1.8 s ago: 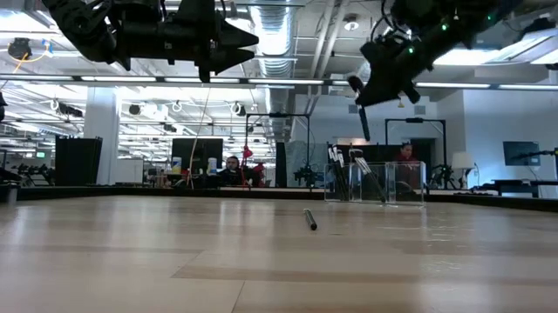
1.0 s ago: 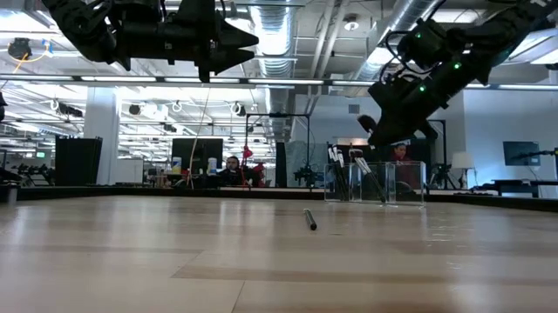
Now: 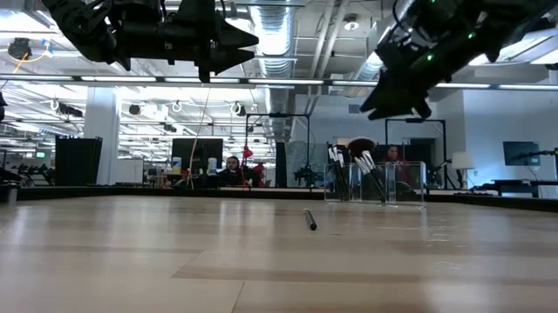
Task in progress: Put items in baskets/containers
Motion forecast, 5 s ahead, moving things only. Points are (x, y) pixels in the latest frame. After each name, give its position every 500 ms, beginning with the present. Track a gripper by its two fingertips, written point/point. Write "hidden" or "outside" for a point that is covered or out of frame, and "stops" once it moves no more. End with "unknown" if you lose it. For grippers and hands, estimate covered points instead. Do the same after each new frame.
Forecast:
thin black makeup brush: (310, 219) (310, 219) (310, 219) (310, 219) (310, 219) (310, 219) (308, 219) (295, 220) (267, 218) (268, 183) (296, 105)
robot's left gripper: (254, 54)/(258, 41) (254, 56)/(258, 41) (313, 60)/(325, 47) (328, 66)/(346, 54) (333, 129)/(357, 123) (292, 175)/(313, 170) (285, 189)/(307, 185) (285, 214)/(310, 212) (259, 229)/(266, 230) (269, 216)/(270, 216) (317, 91)/(318, 91)
robot's right gripper: (361, 114)/(368, 121) (355, 57)/(358, 61) outside/(385, 5) outside outside/(401, 2) outside outside outside/(424, 8) outside/(434, 1) outside (435, 23)/(428, 33)

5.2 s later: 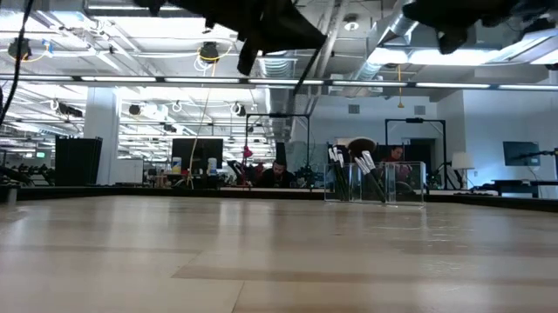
thin black makeup brush: (310, 63) (312, 39) (315, 31) (314, 34) (313, 34) (312, 34) (309, 62) (324, 104) (340, 127) (339, 151) (337, 166)
robot's left gripper: (323, 46)/(324, 45) (320, 15)/(320, 14) outside (318, 5)/(318, 5) (318, 6)/(318, 6) (318, 8)/(318, 4) (312, 25)/(315, 2) (282, 13)/outside stops
robot's right gripper: outside/(406, 12) (356, 16)/(346, 42) (317, 22)/(312, 44) (312, 24)/(307, 41) (311, 20)/(311, 23) (310, 20)/(310, 21) (306, 48)/(306, 48) (320, 100)/(320, 100) (337, 124)/(337, 124) (334, 143)/(334, 143) (337, 154)/(342, 155)

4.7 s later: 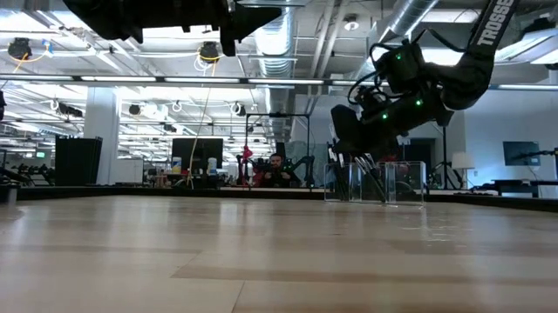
large fan makeup brush: (367, 167) (367, 167) (367, 167) (367, 167) (367, 167) (370, 167) (379, 166) (403, 168) (426, 170) stops
thin black makeup brush: (338, 159) (336, 169) (336, 173) (336, 173) (336, 173) (339, 173) (346, 172) (370, 174) (397, 175) stops
clear acrylic brush holder: (375, 183) (375, 183) (375, 183) (375, 183) (375, 183) (378, 183) (386, 183) (410, 185) (436, 186) stops
robot's right gripper: (333, 151)/(334, 152) (339, 145)/(343, 147) (370, 141)/(373, 142) (395, 149)/(397, 149) (401, 165)/(402, 164) (404, 177)/(405, 175) (409, 178)/(409, 178) (435, 180)/(435, 180) (467, 181)/(467, 181) (461, 183)/(462, 182) (466, 179)/(468, 177)

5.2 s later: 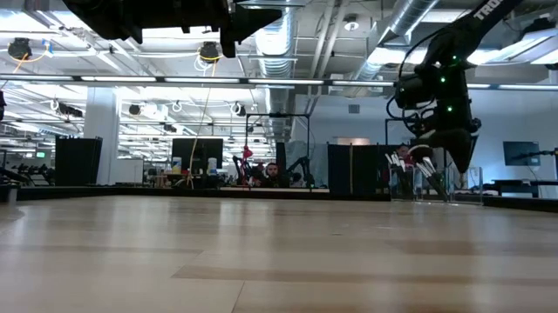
robot's left gripper: (282, 11)/outside (282, 11)/outside (282, 11)/outside (282, 18)/outside (271, 5)/outside (269, 8)/outside outside (183, 16)/(183, 16) (160, 25)/(160, 25) (166, 33)/(166, 33) (165, 32)/(165, 32)
robot's right gripper: (464, 173)/(465, 171) (460, 167)/(462, 165) (453, 145)/(455, 144) (393, 78)/(393, 81) (380, 31)/(378, 37) (361, 54)/(360, 58) (405, 65)/(403, 68) (442, 76)/(442, 76) (467, 65)/(467, 65) (454, 55)/(454, 55) (443, 73)/(443, 73)

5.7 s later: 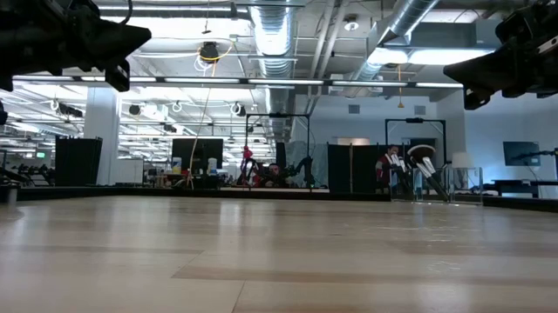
robot's left gripper: (151, 34)/(151, 34) (137, 36)/(137, 36) (138, 47)/(138, 47) stops

